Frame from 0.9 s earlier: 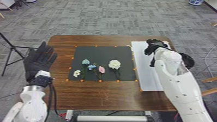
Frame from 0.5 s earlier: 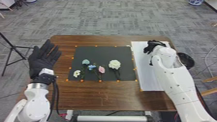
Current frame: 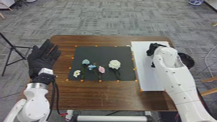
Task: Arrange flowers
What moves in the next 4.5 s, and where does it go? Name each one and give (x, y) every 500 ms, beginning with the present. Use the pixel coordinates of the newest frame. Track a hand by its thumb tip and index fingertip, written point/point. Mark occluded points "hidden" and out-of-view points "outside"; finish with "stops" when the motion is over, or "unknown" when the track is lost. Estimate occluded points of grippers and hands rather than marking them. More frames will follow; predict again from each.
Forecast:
dark green artificial flower: hidden (151, 57) (147, 59) (129, 68) (126, 70) stops
left black-gloved robot hand: (60, 52)/(57, 46) (60, 53)/(57, 47) (58, 54)/(55, 48) (58, 54)/(55, 48) (58, 54)/(56, 48) (60, 54)/(57, 48) (56, 54)/(52, 49) (47, 57)/(42, 51) (43, 57)/(37, 50) (42, 56)/(37, 49)
right black-gloved robot hand: (150, 56)/(147, 54) (152, 58)/(150, 56) (149, 61)/(146, 58) (131, 68)/(129, 65) (129, 71)/(126, 68) (131, 70)/(127, 64) (143, 58)/(135, 46) (145, 45)/(144, 38) (144, 43)/(145, 37) (143, 44)/(145, 38)

